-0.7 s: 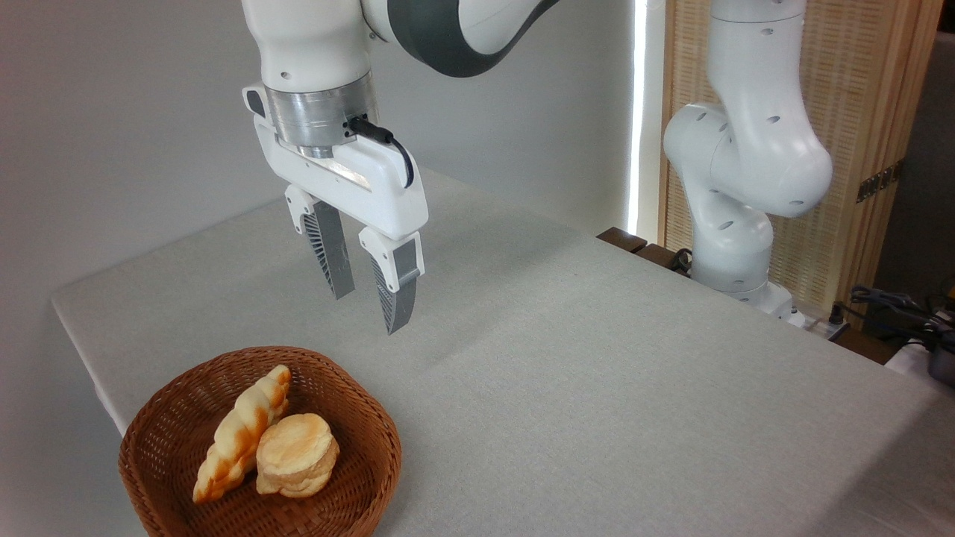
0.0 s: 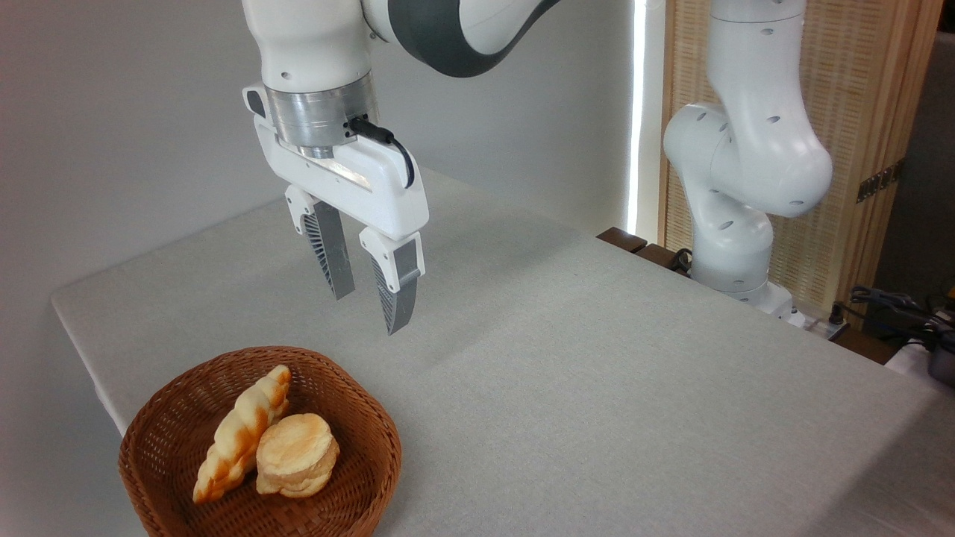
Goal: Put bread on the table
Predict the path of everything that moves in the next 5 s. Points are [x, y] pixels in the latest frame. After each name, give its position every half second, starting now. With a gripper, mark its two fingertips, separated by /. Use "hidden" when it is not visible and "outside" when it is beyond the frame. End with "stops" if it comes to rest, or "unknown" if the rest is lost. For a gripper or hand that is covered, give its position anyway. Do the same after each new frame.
robot gripper: [343, 295]/[397, 330] [343, 295]/[397, 330] [343, 295]/[397, 330] [343, 295]/[397, 330] [343, 295]/[397, 330] [343, 295]/[397, 330] [327, 316]/[375, 354] [310, 336]/[353, 378] [295, 366]/[326, 414] [298, 417]/[316, 469] [305, 441]/[320, 488]

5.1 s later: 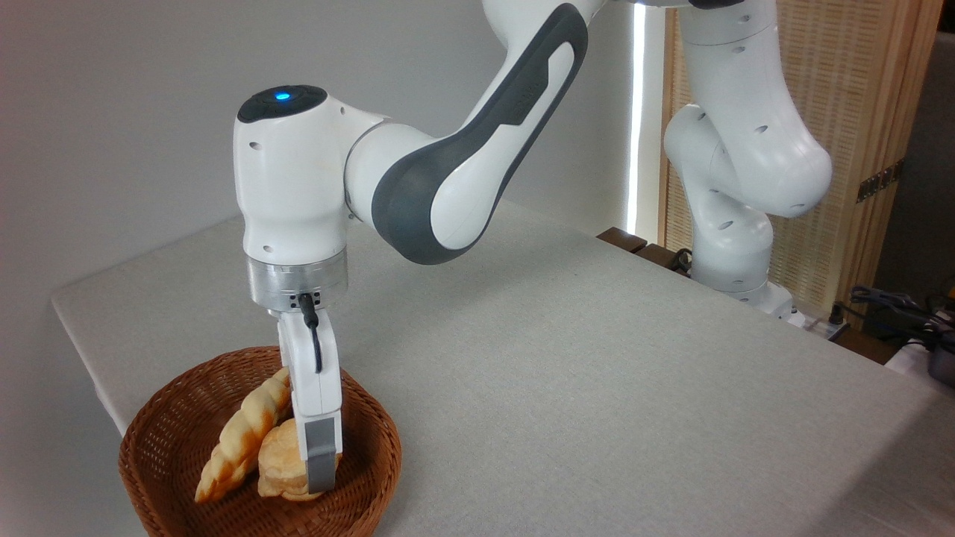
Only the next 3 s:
round bread bun: [298, 458] [310, 399] [321, 340] [369, 300] [376, 324] [389, 333] [402, 343]
long twisted bread: [246, 437] [264, 445] [282, 452] stops
robot gripper: [306, 445]/[321, 491] [316, 380]/[333, 422] [327, 316]/[345, 354] [366, 280]/[395, 306] [373, 307]/[403, 334] [356, 299]/[391, 331] [339, 291]/[378, 327]

